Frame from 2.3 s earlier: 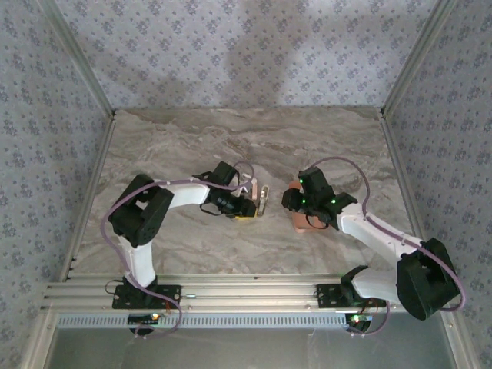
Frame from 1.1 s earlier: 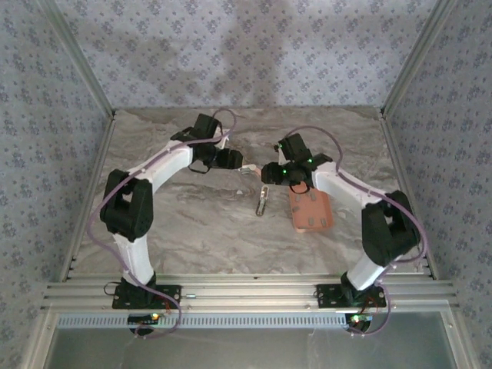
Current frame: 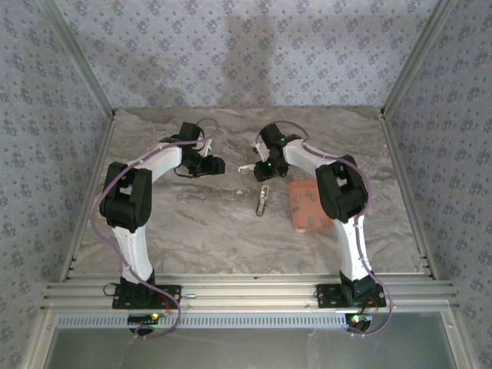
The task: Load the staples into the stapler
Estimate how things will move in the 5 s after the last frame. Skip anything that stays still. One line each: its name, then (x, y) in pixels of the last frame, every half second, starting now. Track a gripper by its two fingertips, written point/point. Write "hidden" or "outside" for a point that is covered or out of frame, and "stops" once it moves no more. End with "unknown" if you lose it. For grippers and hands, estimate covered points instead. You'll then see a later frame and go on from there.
pink stapler: (251, 169) (251, 168) (253, 168) (258, 167) (258, 175) (249, 198) (248, 204) (248, 205) (248, 205) (251, 204) (254, 202)
robot's left gripper: (210, 174)/(223, 172) (210, 174)/(223, 172) (211, 172)/(223, 170) (210, 168)/(222, 166) (215, 176)/(225, 175) (228, 199)/(235, 202) (235, 201)/(239, 204) (236, 203)/(240, 206) (237, 203)/(239, 204) (238, 204)/(240, 204) (243, 203)/(245, 202)
robot's right gripper: (260, 178)/(269, 174) (261, 175)/(267, 173) (262, 175)/(265, 174) (264, 174)/(266, 173) (268, 180)/(270, 180) (258, 208)/(260, 208) (255, 211)/(258, 211) (255, 211)/(257, 211) (254, 212)/(257, 212) (256, 194)/(266, 193) (269, 201)/(280, 187)

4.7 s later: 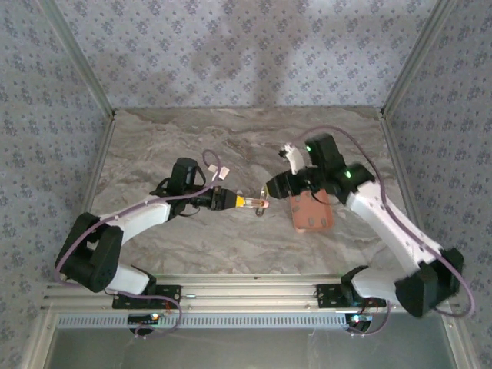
pink stapler: (253, 203) (255, 202) (256, 200) (258, 201) (256, 211) (252, 228) (251, 239) (250, 237) (248, 234) (246, 233) (244, 232)
robot's left gripper: (242, 203)/(243, 203) (246, 202)/(247, 201) (248, 201)/(250, 200) (250, 200)/(251, 200) (244, 198)/(249, 196) (213, 187)/(221, 184) (207, 191)/(216, 187) (201, 192)/(210, 188) (197, 191)/(207, 188) stops
robot's right gripper: (266, 188)/(276, 183) (268, 203)/(275, 184) (267, 205)/(270, 188) (264, 204)/(265, 196) (265, 213)/(266, 208) (254, 232)/(254, 228) (253, 238)/(254, 234) (253, 236)/(255, 232) (250, 235)/(252, 232) (249, 235)/(251, 231) (244, 237)/(251, 228)

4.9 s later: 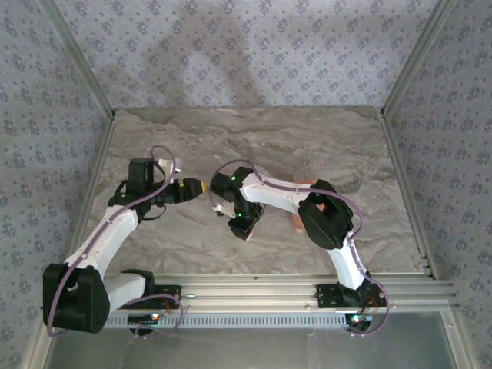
robot's left gripper: (196, 190)/(205, 187) (197, 194)/(205, 190) (223, 225)/(233, 221) (230, 226)/(239, 223) (230, 227)/(238, 225) (230, 231)/(237, 230) (233, 232)/(238, 231) (228, 232)/(235, 230) (227, 232)/(233, 230) (220, 224)/(230, 221) (202, 208)/(212, 204)
robot's right gripper: (246, 236)/(251, 228) (239, 233)/(248, 223) (250, 232)/(263, 233) (244, 227)/(256, 231) (244, 231)/(255, 235) (243, 231)/(254, 236) (242, 232)/(253, 236) (242, 232)/(253, 236) (242, 232)/(253, 236) (245, 229)/(260, 231) (234, 226)/(249, 222)

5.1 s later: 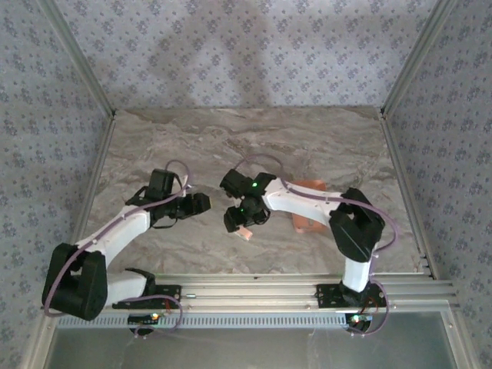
pink stapler: (243, 231) (241, 229) (236, 204) stops
robot's left gripper: (200, 209)/(211, 205) (191, 212)/(201, 206) (187, 211)/(198, 206) (188, 209)/(199, 204) (194, 207)/(204, 202) (195, 204)/(205, 200) (195, 205)/(205, 200) (196, 205)/(206, 200) (198, 205)/(208, 201) (202, 206)/(212, 203) (204, 206)/(214, 203)
robot's right gripper: (233, 228)/(248, 223) (240, 232)/(245, 229) (235, 203)/(241, 202) (229, 200)/(244, 196) (257, 175)/(271, 170) (255, 186)/(267, 182) (255, 192)/(263, 189) (253, 203)/(262, 198) (257, 195)/(269, 193) (267, 196)/(279, 203) (264, 198)/(274, 207)

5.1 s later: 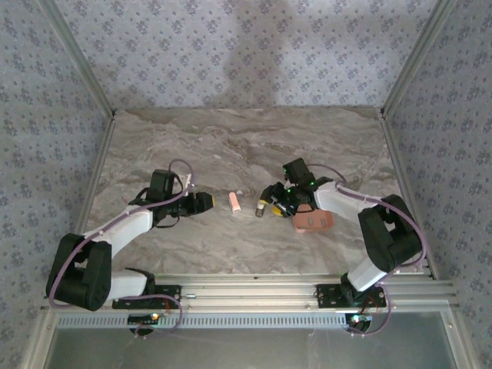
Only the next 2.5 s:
robot's left gripper: (205, 206)/(214, 203) (205, 207)/(214, 203) (204, 207)/(214, 203) (172, 182)/(195, 179) (142, 192)/(170, 190) (133, 178)/(159, 174)
robot's right gripper: (262, 201)/(272, 209) (260, 208)/(265, 212) (260, 209)/(265, 213) (274, 184)/(296, 191) (328, 182)/(355, 187) (324, 182)/(349, 182)

